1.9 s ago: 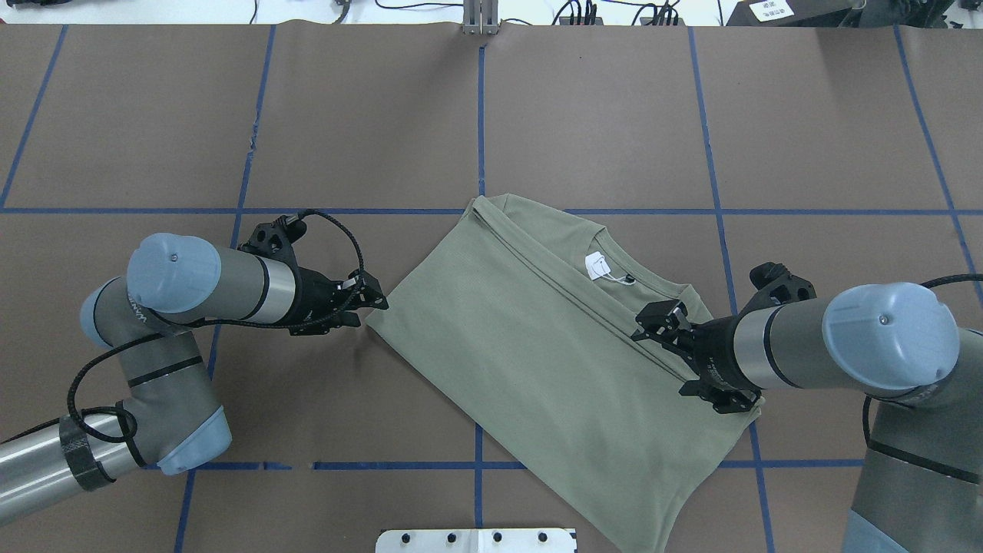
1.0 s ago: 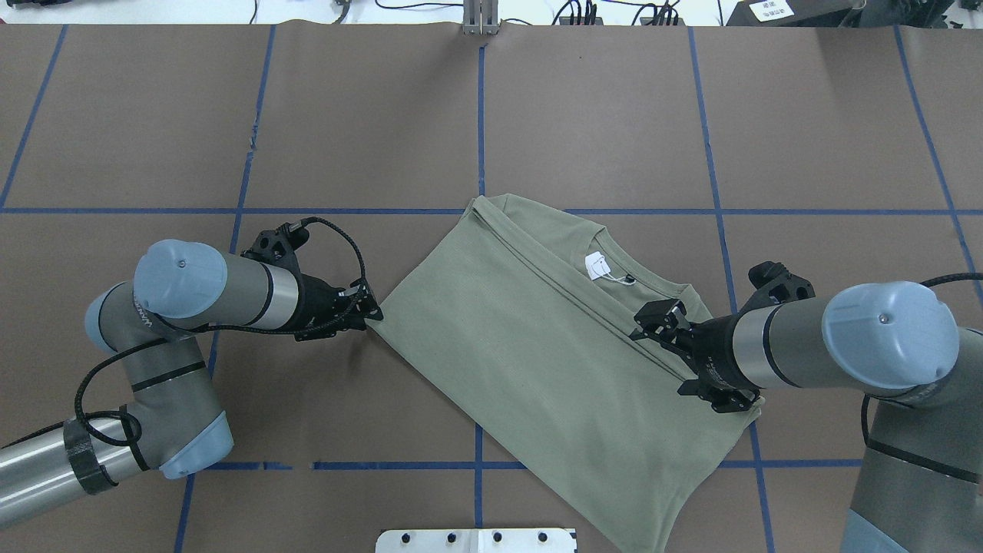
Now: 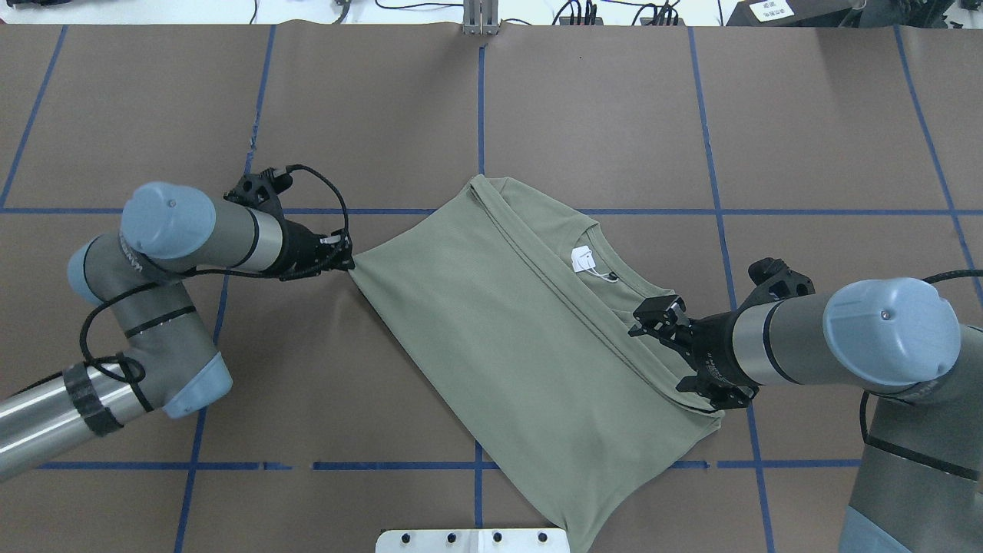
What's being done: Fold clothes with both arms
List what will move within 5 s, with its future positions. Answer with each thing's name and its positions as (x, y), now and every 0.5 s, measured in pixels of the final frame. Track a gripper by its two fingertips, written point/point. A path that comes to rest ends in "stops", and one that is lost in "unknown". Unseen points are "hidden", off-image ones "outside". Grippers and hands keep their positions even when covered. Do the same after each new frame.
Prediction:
olive green t-shirt: (534, 344) (488, 299) (476, 278) (467, 259) (459, 243) stops
robot's left gripper: (351, 266)/(353, 265) (359, 144)/(361, 143) (382, 92)/(384, 91) (384, 83)/(385, 82) (374, 77)/(378, 76) (351, 77)/(370, 67) (313, 105)/(332, 94) (302, 115)/(322, 104) (295, 121)/(315, 110) stops
robot's right gripper: (634, 332)/(678, 382) (636, 318)/(678, 369) (633, 307)/(675, 358) (627, 300)/(668, 352) (620, 292)/(661, 344) (584, 277)/(626, 326) (542, 302)/(598, 328) (525, 354)/(582, 353) (530, 371)/(559, 357) (514, 376)/(540, 360) (515, 379)/(541, 363)

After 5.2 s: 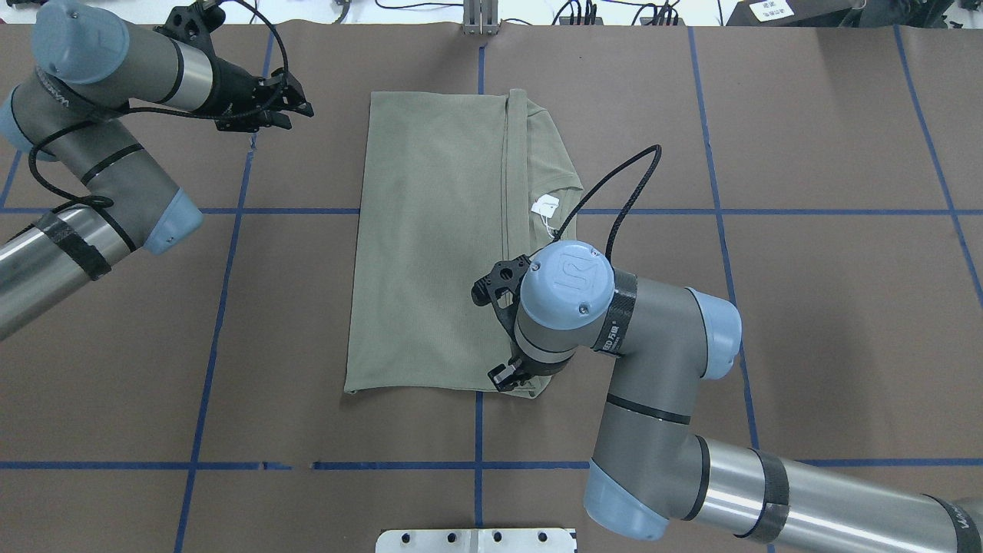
robot's right gripper: (518, 380)/(540, 366) (527, 378)/(537, 372) (546, 377)/(547, 376) (574, 396)/(576, 395) (557, 398)/(601, 377) (542, 341)/(595, 318) (532, 306)/(584, 283) (538, 299)/(588, 278) (585, 277)/(635, 255) (600, 255)/(650, 233) (547, 225)/(598, 203)

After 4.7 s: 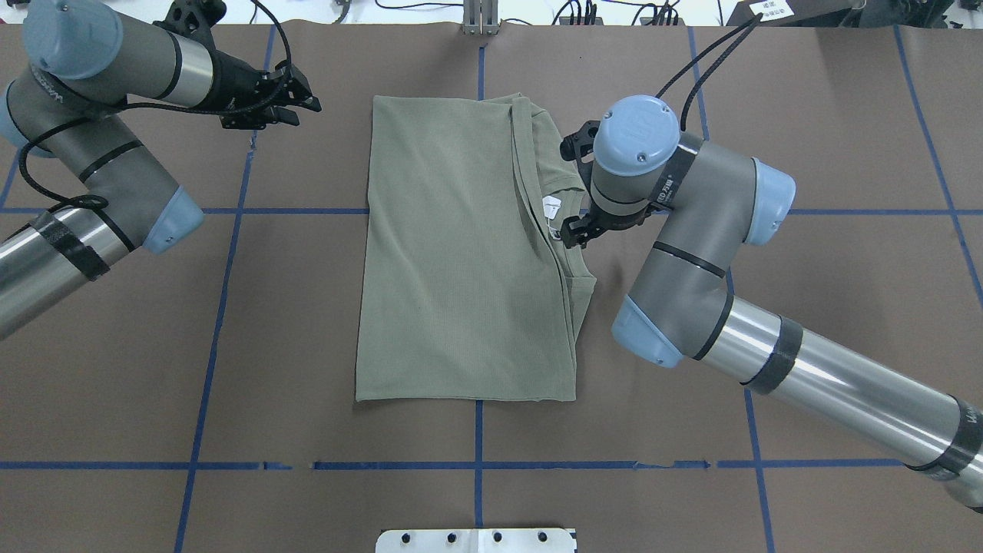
robot's right gripper: (582, 243)/(633, 221) (539, 221)/(589, 200) (526, 214)/(576, 195) (530, 217)/(579, 199) (592, 214)/(640, 195) (595, 204)/(645, 187) (536, 236)/(592, 238) (494, 301)/(548, 323) (496, 331)/(546, 362) (519, 337)/(566, 372) (522, 343)/(568, 378)

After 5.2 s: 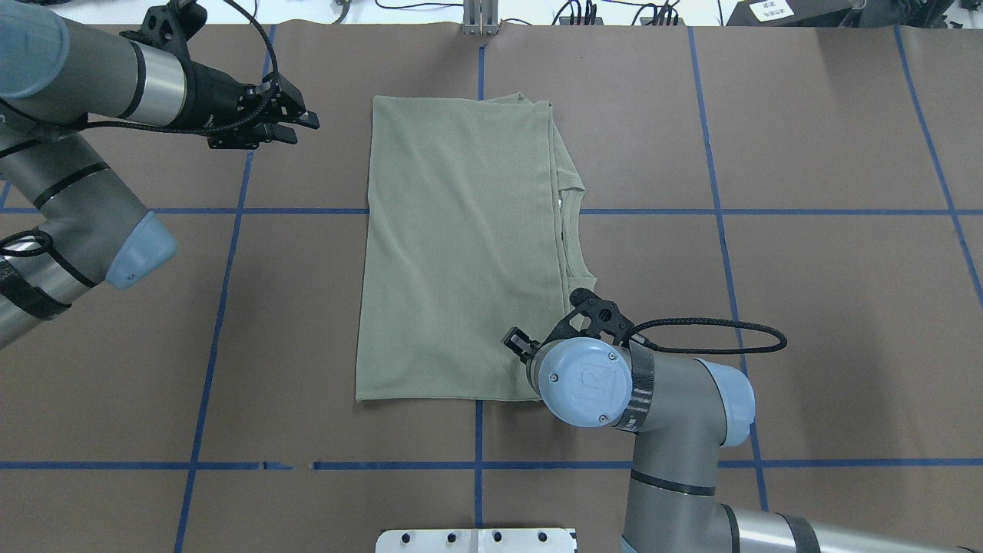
robot's left gripper: (297, 137)/(318, 123) (292, 141)/(313, 127) (289, 143)/(309, 129) (289, 144)/(309, 129) (298, 166)/(317, 148) (330, 281)/(352, 257) (345, 345)/(369, 321) (347, 374)/(372, 352) (348, 389)/(373, 368) (351, 391)/(372, 373) (363, 385)/(365, 384)
robot's right gripper: (522, 348)/(566, 381) (526, 360)/(556, 383) (536, 377)/(538, 379) stops

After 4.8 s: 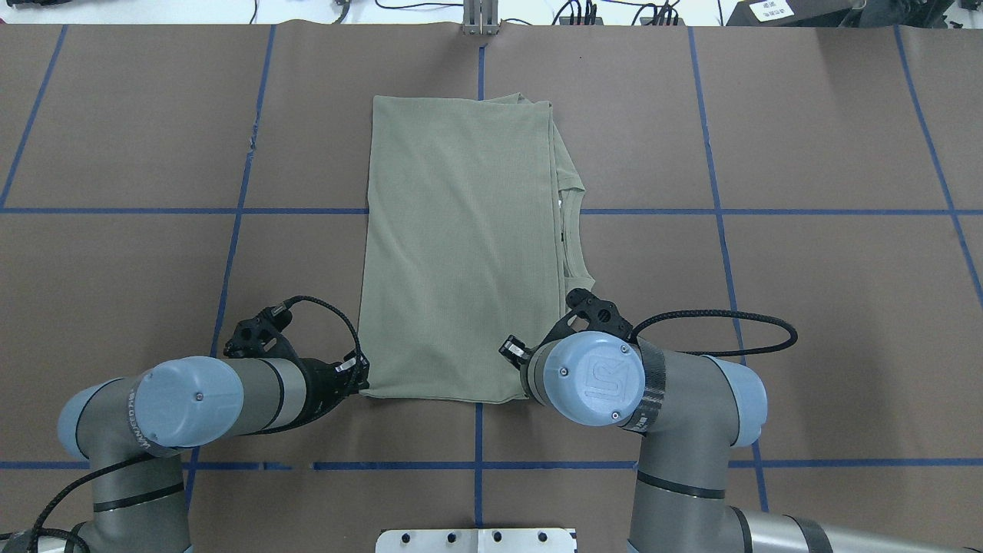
olive green t-shirt: (468, 252) (473, 258) (482, 281) (477, 276) (476, 266) (479, 251) (477, 243) (472, 237) stops
robot's left gripper: (357, 387)/(368, 378) (372, 389)/(373, 388) (393, 412)/(394, 411) (392, 410)/(393, 409) (372, 332)/(372, 331) (372, 249)/(373, 249) (362, 204)/(363, 203) (366, 185)/(367, 184) (343, 167)/(350, 162) (323, 153)/(342, 139) (270, 148)/(293, 140)
robot's right gripper: (531, 372)/(533, 374) (539, 378)/(541, 379) (561, 392)/(563, 394) (577, 366)/(579, 368) (563, 282)/(565, 284) (544, 224)/(545, 226) (532, 196)/(534, 198) (529, 188)/(530, 189) (545, 165)/(565, 183) (601, 126)/(646, 152) (702, 117)/(750, 138)

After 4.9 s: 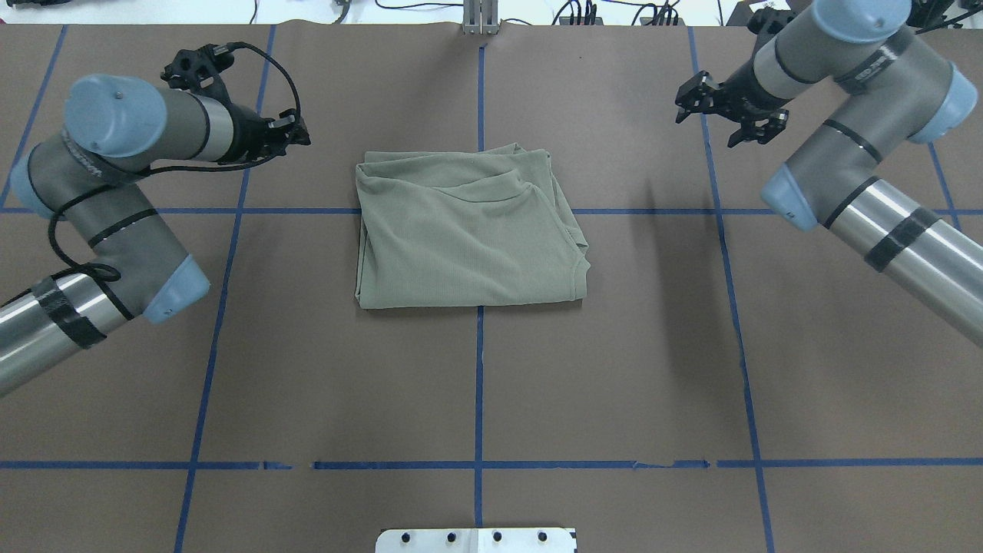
robot's left gripper: (280, 148)/(303, 139) (140, 115)/(165, 115) outside outside outside outside outside outside outside outside outside
robot's right gripper: (687, 119)/(734, 140) (845, 89)/(900, 97) outside outside outside outside outside outside stops

